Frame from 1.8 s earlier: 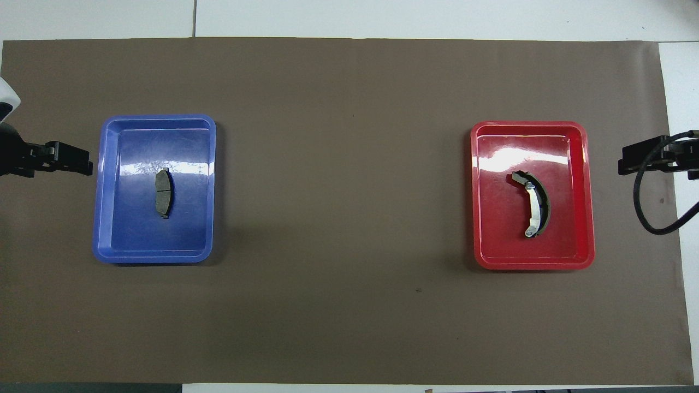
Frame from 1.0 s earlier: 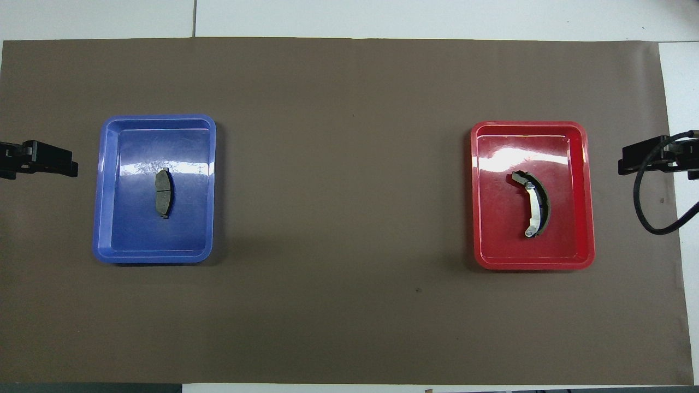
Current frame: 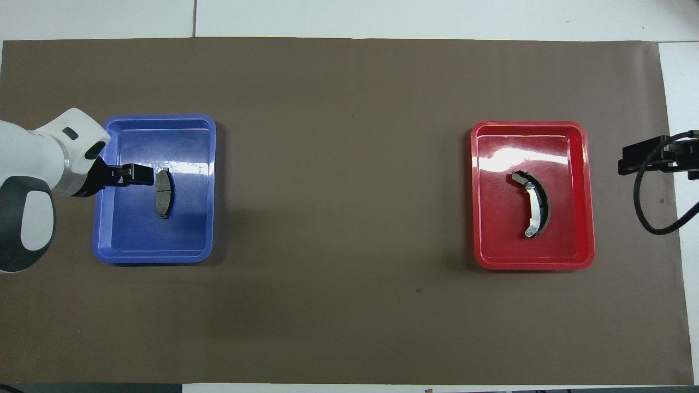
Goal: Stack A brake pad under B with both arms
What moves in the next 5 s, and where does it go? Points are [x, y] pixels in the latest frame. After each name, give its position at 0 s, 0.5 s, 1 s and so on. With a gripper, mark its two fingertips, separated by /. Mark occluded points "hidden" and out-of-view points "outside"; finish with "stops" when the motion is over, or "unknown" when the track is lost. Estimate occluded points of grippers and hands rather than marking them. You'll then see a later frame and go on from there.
small dark brake pad: [164, 193] [164, 193] [164, 193] [164, 193] [163, 194] [168, 187] [201, 175] [281, 194] hidden hidden [343, 203]
curved black and silver brake shoe: [533, 203] [533, 203] [533, 203] [533, 203] [533, 203] [533, 203] [533, 203] [533, 203] [533, 203] [537, 199] [528, 181]
robot's left gripper: [145, 176]/[101, 181] [171, 179]/[130, 183] [179, 186]/[141, 190] [178, 189]/[141, 194] [174, 191]/[148, 193] [167, 189]/[151, 190] [207, 172]/[190, 172] [288, 189]/[271, 188] [348, 211]/[332, 212] [353, 202]/[337, 203] [344, 187]/[307, 192]
robot's right gripper: [692, 171]/[626, 166] [692, 171]/[626, 166] [690, 170]/[624, 167] [633, 165]/[578, 164] [578, 185]/[535, 187] [567, 196]/[527, 199] [557, 200]/[519, 203] [555, 200]/[521, 203] [549, 201]/[524, 203] [545, 201]/[528, 202] [557, 176]/[537, 177]

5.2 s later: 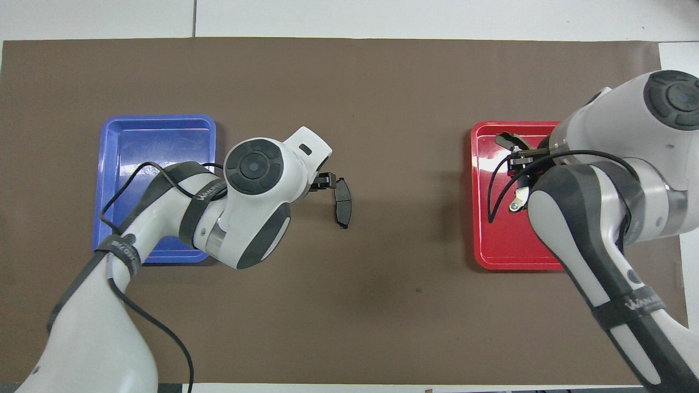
curved black and silver brake shoe: [521, 171] [433, 179] [364, 185] [358, 191] [354, 197] [351, 200] stops
robot's left gripper: [319, 180]/[278, 184] [227, 174]/[183, 169] [143, 175]/[96, 164] [86, 191]/[37, 178] [77, 203]/[28, 190] [74, 200]/[23, 191] [72, 191]/[20, 183] [70, 185]/[16, 183] stops
robot's right gripper: [534, 170]/[514, 171] [445, 177]/[425, 178] [374, 180]/[356, 180] [371, 186]/[353, 187] [367, 193]/[350, 195] [366, 198]/[349, 199] [365, 198]/[348, 199] [364, 197]/[347, 199] [364, 197]/[347, 199] [362, 198]/[345, 200] [369, 199]/[333, 202]

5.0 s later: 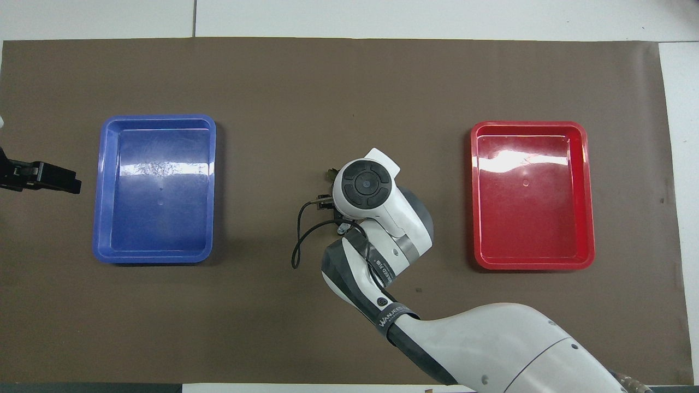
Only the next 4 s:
robot's right gripper: [369, 199]/[334, 202] [398, 175]/[357, 174] [546, 133]/[496, 127] [657, 172]/[594, 163] [667, 180]/[603, 168] [666, 183]/[602, 171] [673, 184]/[609, 172] [670, 184]/[606, 172] [688, 184]/[622, 175]

